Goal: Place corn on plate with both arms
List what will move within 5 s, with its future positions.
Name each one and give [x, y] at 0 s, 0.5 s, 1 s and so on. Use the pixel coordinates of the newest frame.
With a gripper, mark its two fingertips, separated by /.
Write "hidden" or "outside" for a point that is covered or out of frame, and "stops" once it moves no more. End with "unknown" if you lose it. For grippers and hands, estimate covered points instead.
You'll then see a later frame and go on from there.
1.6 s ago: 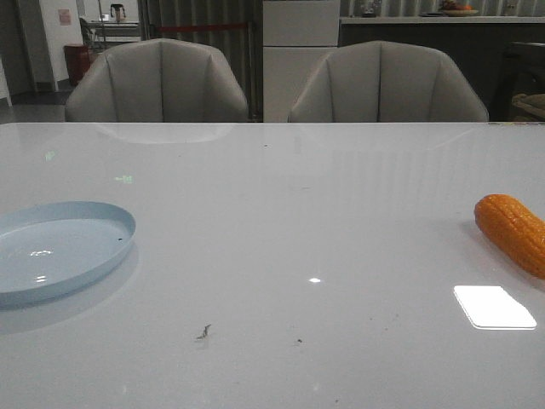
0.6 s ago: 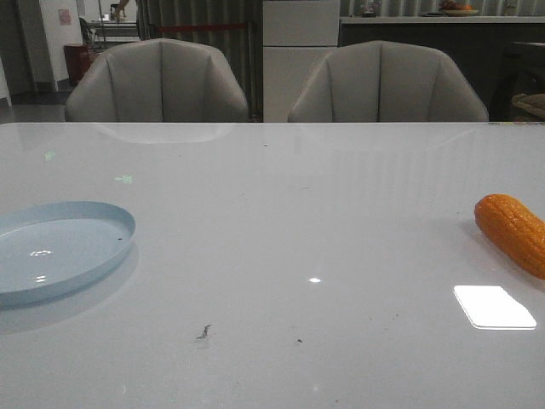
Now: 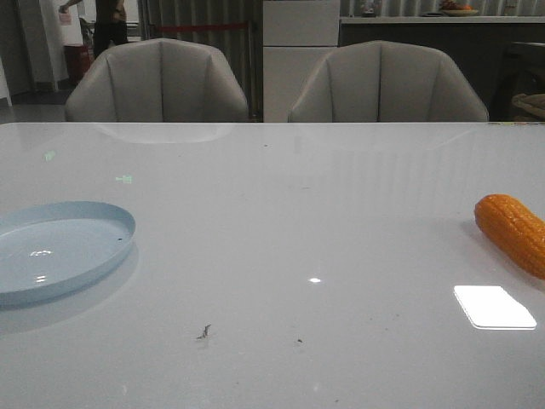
light blue plate: [43, 252] [43, 252] [43, 252] [43, 252] [56, 244] [77, 231] [170, 187] [272, 159] [298, 249] stops
robot's left gripper: outside outside outside outside outside outside [89, 126]/[99, 121] [202, 178]/[212, 174] [225, 258]/[235, 256] [218, 174]/[248, 169] outside/[160, 3]

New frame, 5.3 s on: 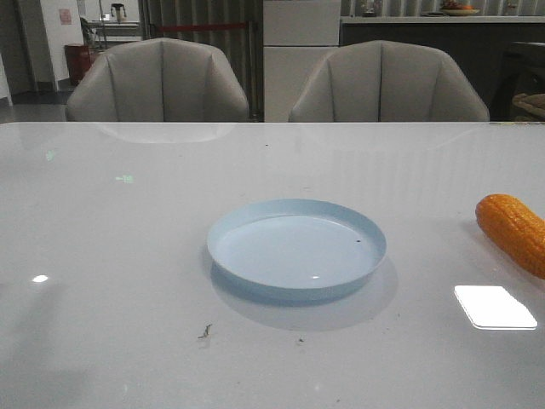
orange corn cob: [518, 236] [518, 236] [518, 236] [518, 236] [518, 236] [508, 219] [441, 182] [356, 204] [321, 238] stops
robot's right gripper: outside outside outside [519, 159]/outside [494, 222]/outside [494, 240]/[538, 241] [411, 176]/[447, 170] [286, 207]/[320, 194] [274, 246]/[316, 227] [358, 51]/[408, 48] outside

